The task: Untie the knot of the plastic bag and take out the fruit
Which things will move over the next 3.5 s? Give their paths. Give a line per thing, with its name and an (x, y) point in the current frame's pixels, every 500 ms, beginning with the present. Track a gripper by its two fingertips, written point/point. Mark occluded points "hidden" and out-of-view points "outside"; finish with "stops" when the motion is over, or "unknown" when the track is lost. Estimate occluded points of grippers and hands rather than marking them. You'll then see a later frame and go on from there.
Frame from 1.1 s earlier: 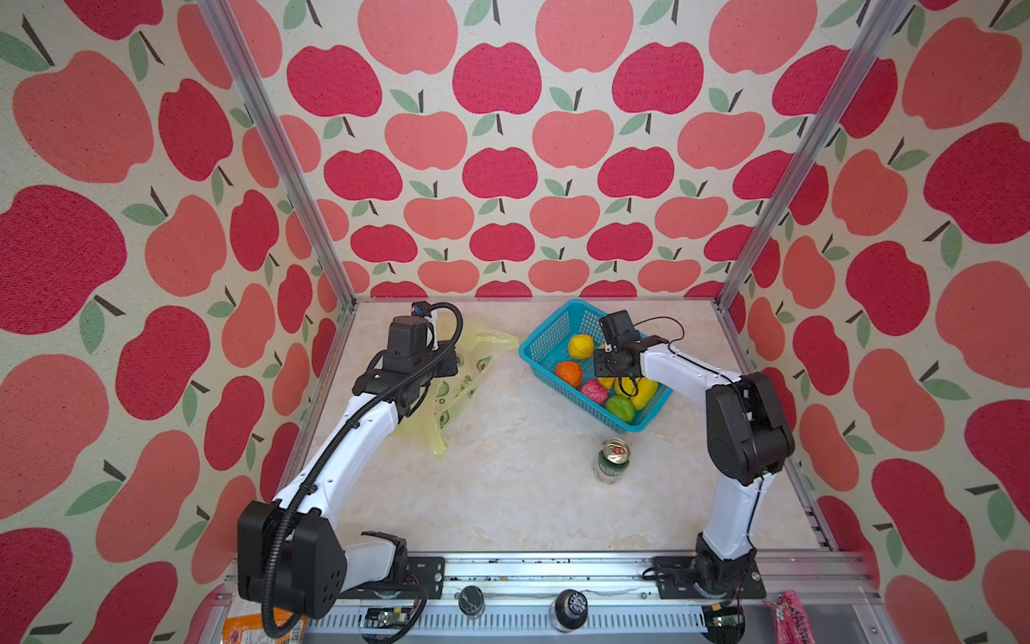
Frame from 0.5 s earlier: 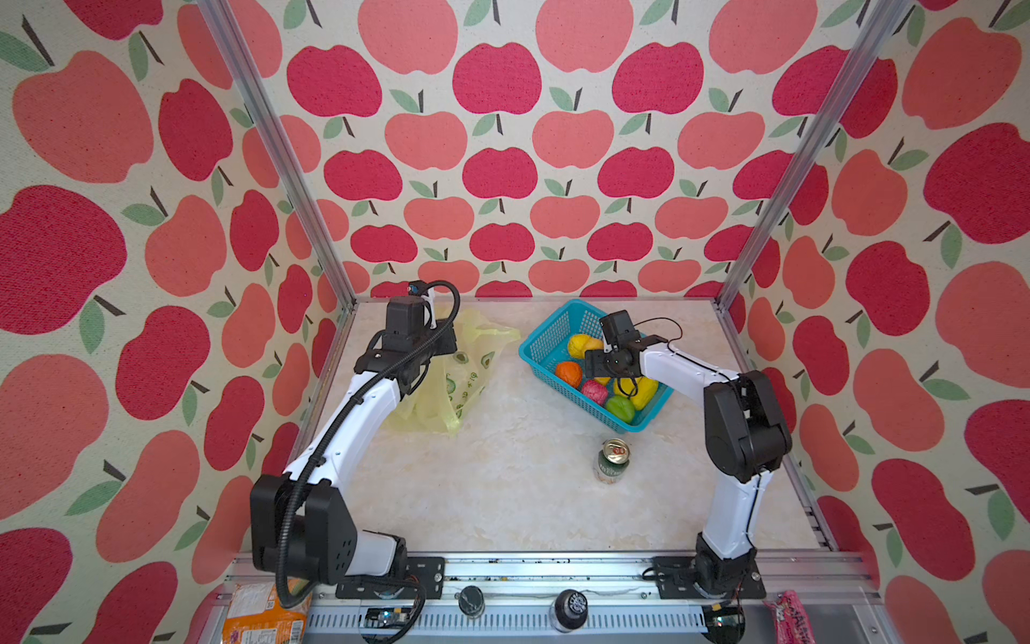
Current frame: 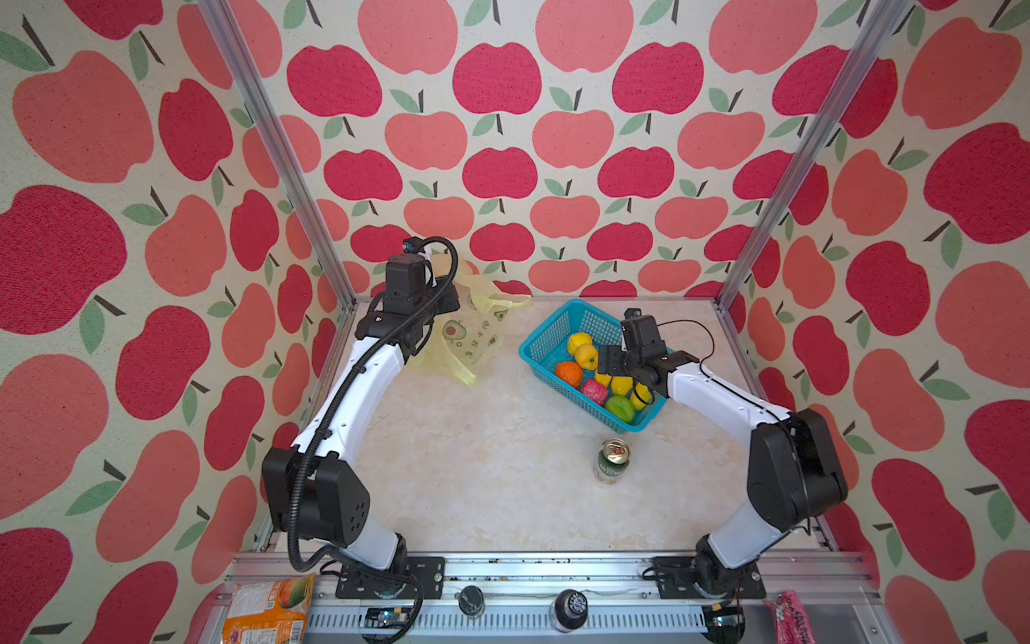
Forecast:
left gripper: (455, 304)/(455, 298) (442, 325)/(442, 297) (403, 384)/(391, 356) (388, 421)/(370, 401) (399, 412)/(384, 393) (411, 407)/(399, 384) (422, 412)/(414, 386) (428, 407)/(422, 382)
right gripper: (599, 370)/(602, 349) (675, 373)/(690, 351) (704, 386)/(724, 365) (695, 402)/(711, 381) (676, 406)/(687, 384) (661, 407)/(669, 383) stops

